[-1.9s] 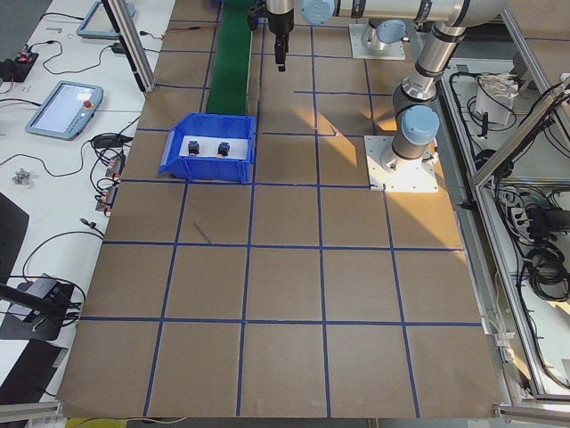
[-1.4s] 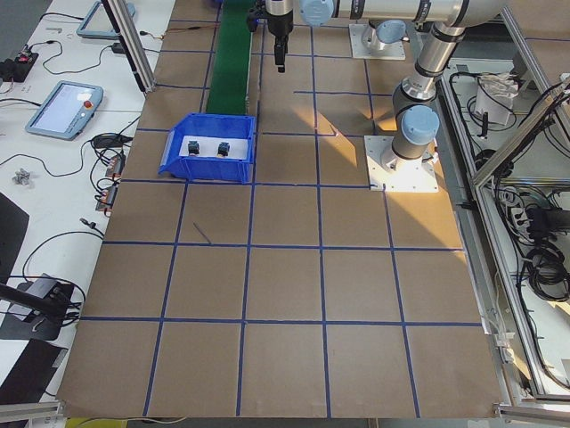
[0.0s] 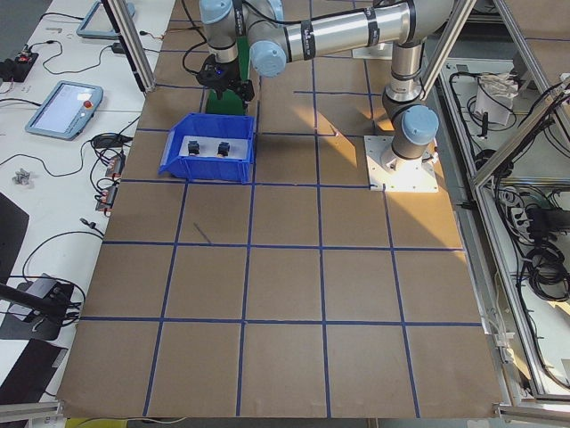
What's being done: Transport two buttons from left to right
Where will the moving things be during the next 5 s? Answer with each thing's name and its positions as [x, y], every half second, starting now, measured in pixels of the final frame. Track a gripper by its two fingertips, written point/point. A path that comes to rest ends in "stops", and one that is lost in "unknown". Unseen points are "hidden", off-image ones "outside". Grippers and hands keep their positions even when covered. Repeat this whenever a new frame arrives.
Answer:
yellow push button: [224, 149] [224, 149] [224, 149] [224, 149] [223, 140] [221, 120] [219, 100] [224, 95] [228, 92] stops
robot's left gripper: [243, 112]/[219, 105] [232, 134]/[207, 134] [226, 147]/[202, 148] [229, 153]/[206, 153] [224, 154]/[213, 154] [221, 138]/[210, 136] [226, 108]/[218, 104] [231, 99]/[228, 92] [230, 100]/[229, 93] [234, 98]/[232, 87] [233, 95]/[225, 79]

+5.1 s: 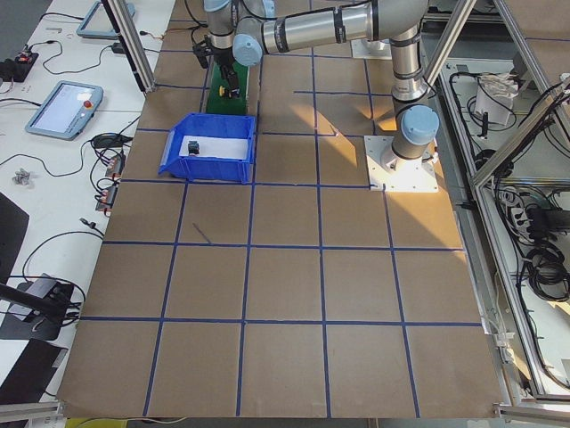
red push button: [193, 148] [193, 148] [193, 148] [193, 148] [193, 148] [193, 148] [193, 147] [200, 120] [211, 101] [222, 96] [232, 90]
robot's left gripper: [232, 97]/[222, 82] [229, 121]/[206, 113] [216, 142]/[191, 141] [207, 150]/[183, 151] [206, 153]/[182, 154] [203, 155]/[186, 155] [200, 149]/[190, 149] [208, 127]/[197, 125] [216, 96]/[207, 91] [230, 89]/[227, 82] [235, 95]/[235, 88]

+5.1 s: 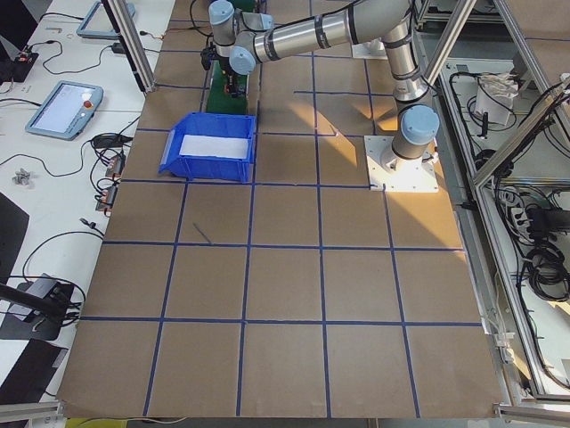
robot's left gripper: [235, 97]/[235, 90] [233, 102]/[233, 95] [232, 104]/[232, 97] [231, 104]/[231, 97] [236, 94]/[236, 78] [262, 79]/[261, 63] [277, 74]/[277, 56] [287, 74]/[287, 57] stops

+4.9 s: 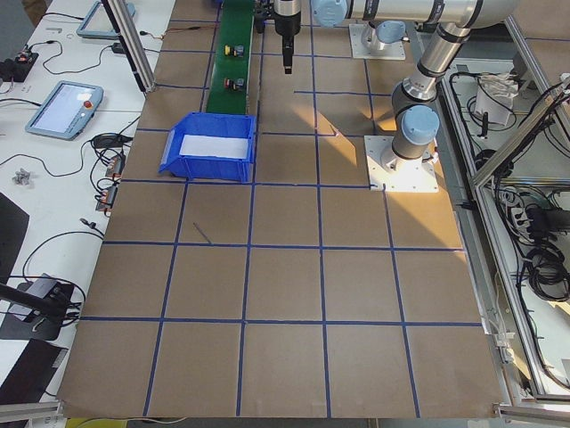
yellow push button: [234, 51] [234, 49] [234, 47] [235, 44] [235, 43] [235, 41] [235, 40] [235, 38] [236, 36] stops
red push button: [234, 84] [234, 81] [234, 79] [234, 77] [234, 75] [235, 73] [235, 71] [235, 69] [235, 67] stops

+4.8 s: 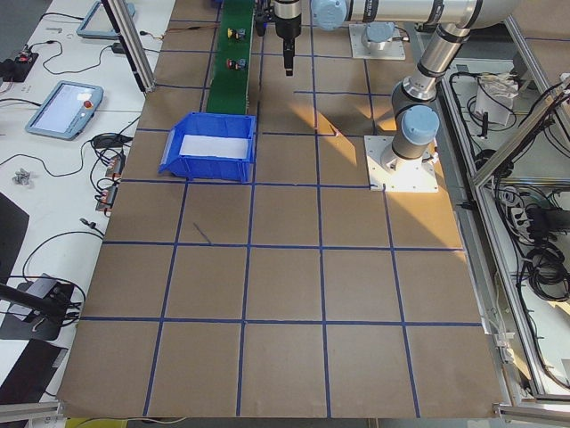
yellow push button: [236, 33] [236, 32] [237, 30] [237, 29] [237, 27] [237, 25] [235, 17] [234, 6] hidden hidden hidden
red push button: [236, 64] [236, 62] [236, 60] [236, 58] [236, 56] [237, 55] [237, 53] [237, 51] [237, 49] stops
robot's right gripper: outside outside [237, 1]/outside [232, 13]/[234, 2] [233, 22]/[235, 11] [237, 29]/[238, 18] [237, 27]/[237, 22] [234, 9]/[234, 3] outside outside outside

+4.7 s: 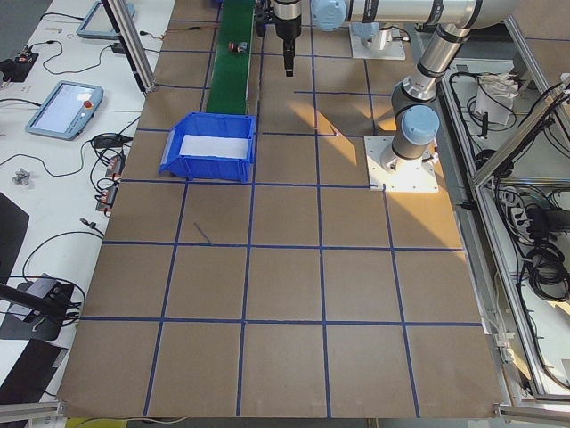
red push button: [238, 47] [238, 46] [239, 44] [239, 43] [239, 40] [239, 39] [239, 37] [239, 35] [239, 33] stops
robot's right gripper: outside outside outside outside outside outside outside [233, 2]/outside [235, 10]/outside stops

